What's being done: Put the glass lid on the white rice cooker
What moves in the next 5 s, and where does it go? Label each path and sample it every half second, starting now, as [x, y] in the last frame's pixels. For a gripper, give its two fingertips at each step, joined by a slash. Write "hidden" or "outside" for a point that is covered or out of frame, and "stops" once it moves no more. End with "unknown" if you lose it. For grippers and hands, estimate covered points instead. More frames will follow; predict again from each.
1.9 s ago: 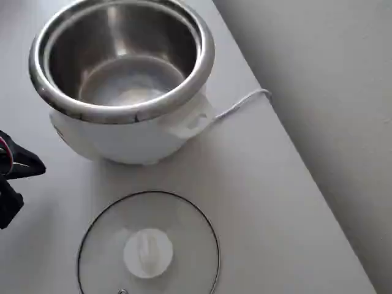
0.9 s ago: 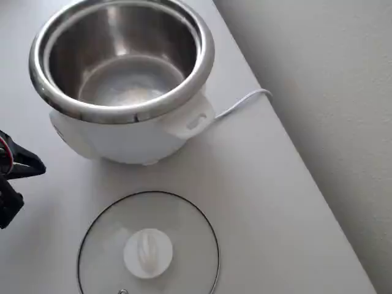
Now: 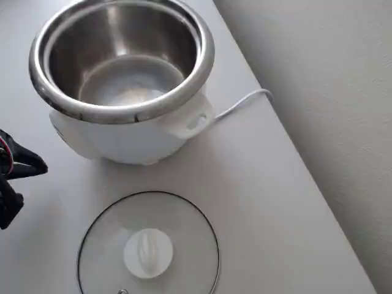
glass lid with white handle: [148, 260] [148, 260] [148, 260] [148, 260] [148, 260] [139, 255] [115, 245] [91, 234] [74, 191] [69, 108] [83, 62]
black robot gripper: [47, 168]/[45, 171] [81, 184]/[74, 191] [115, 201]/[103, 210] [145, 217]/[130, 228] [161, 232]/[147, 241] [159, 237]/[148, 243] [131, 226]/[123, 231] [103, 215]/[97, 220] [79, 158]/[75, 162] [70, 51]/[65, 56] [93, 23]/[89, 25]

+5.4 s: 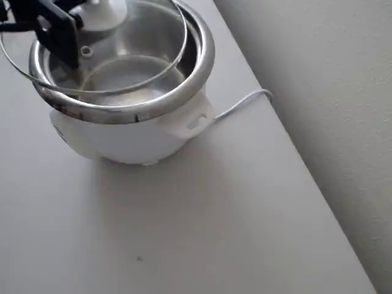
glass lid with white handle: [94, 26] [112, 39] [124, 46] [125, 44] [127, 41] [127, 43] [127, 44] [127, 46] [125, 47] stops
black robot gripper: [111, 0]/[108, 0] [130, 0]/[130, 3] [140, 0]/[142, 6] [138, 1]/[140, 6] [135, 2]/[138, 7] [124, 8]/[124, 20] [110, 16]/[107, 37] [96, 24]/[90, 53] [73, 105]/[69, 121] [57, 165]/[55, 171] [53, 167]/[51, 171]

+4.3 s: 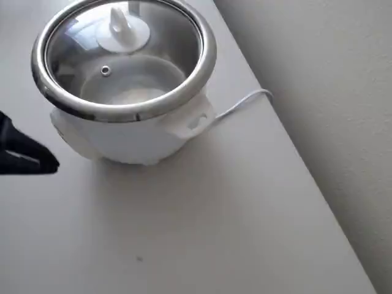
black robot gripper: [59, 164]/[56, 170] [55, 166]/[53, 171] [51, 168]/[49, 172] stops

